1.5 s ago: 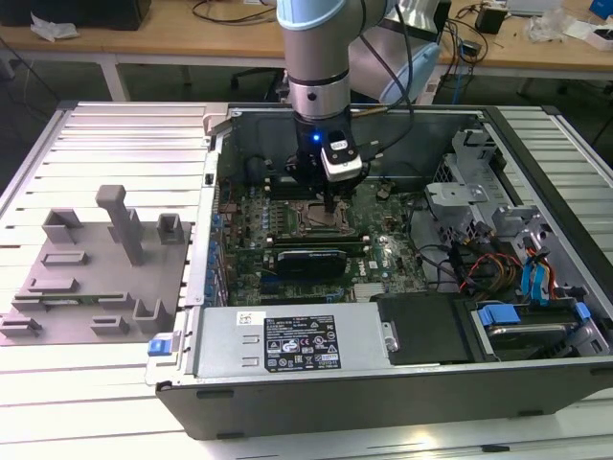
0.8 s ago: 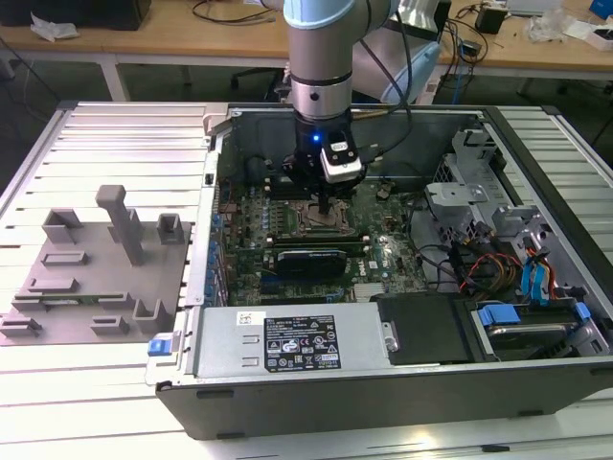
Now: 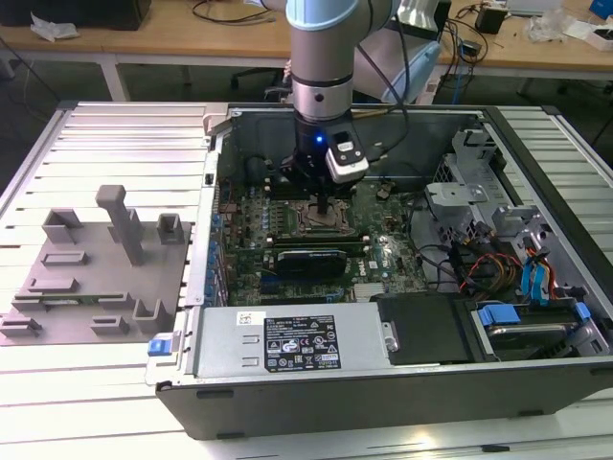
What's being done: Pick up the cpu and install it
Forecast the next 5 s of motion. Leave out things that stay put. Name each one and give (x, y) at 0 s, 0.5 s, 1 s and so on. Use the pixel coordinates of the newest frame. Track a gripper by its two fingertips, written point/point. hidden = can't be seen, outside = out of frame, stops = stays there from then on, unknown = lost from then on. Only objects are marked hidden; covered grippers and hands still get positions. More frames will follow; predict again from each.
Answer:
gripper: (323, 212)/(322, 212) (324, 210)/(323, 210) (325, 204)/(324, 204) (325, 198)/(325, 198) (322, 199)/(322, 199) (322, 199)/(322, 199) (323, 202)/(323, 202) stops

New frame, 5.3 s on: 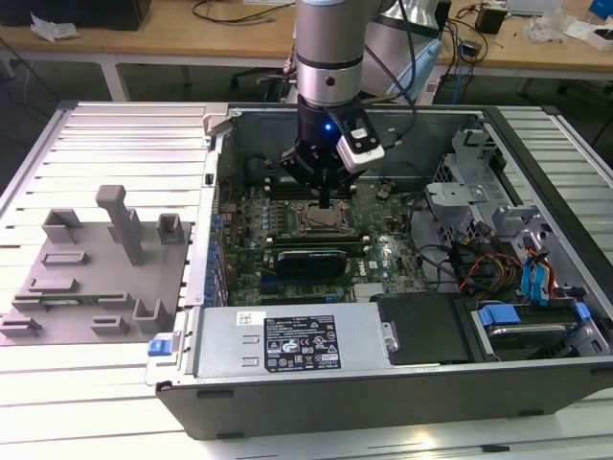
gripper: (324, 207)/(324, 207) (324, 209)/(324, 209) (325, 211)/(324, 211) (325, 216)/(325, 216) (326, 220)/(325, 220) (326, 222)/(325, 222) stops

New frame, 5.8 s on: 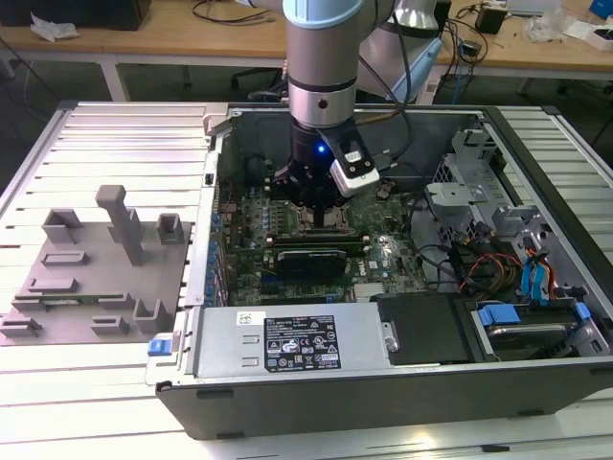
gripper: (319, 224)/(318, 224) (317, 225)/(317, 225) (317, 226)/(316, 226) (315, 227)/(314, 227) (313, 227)/(313, 227) (312, 228)/(312, 228) (310, 229)/(310, 229) (310, 231)/(310, 231) stops

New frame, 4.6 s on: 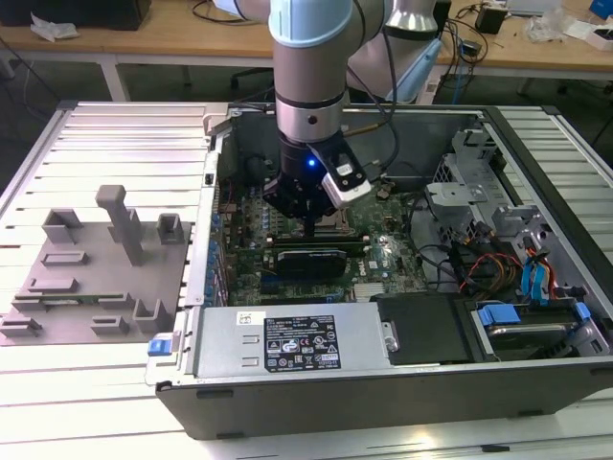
gripper: (309, 234)/(308, 234) (309, 234)/(308, 234) (305, 233)/(304, 233) (303, 232)/(303, 232) (302, 232)/(302, 232) (300, 232)/(300, 232) stops

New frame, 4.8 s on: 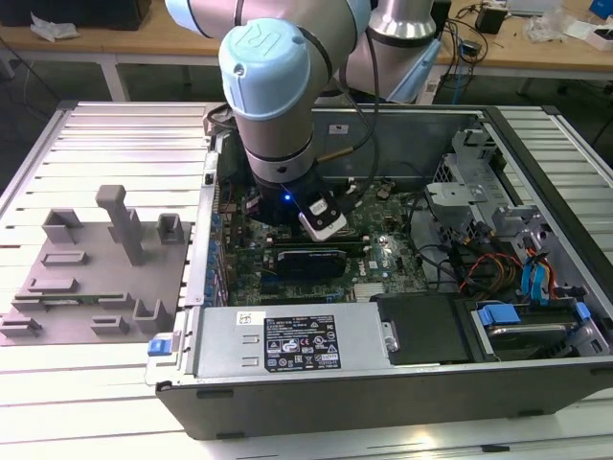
gripper: (296, 232)/(296, 232) (296, 230)/(296, 230) (297, 217)/(297, 217) (299, 214)/(298, 214) (318, 215)/(318, 216) (324, 209)/(324, 209) (324, 204)/(323, 204) (318, 205)/(317, 205) (315, 205)/(315, 205) (325, 205)/(325, 205) (327, 205)/(326, 205)

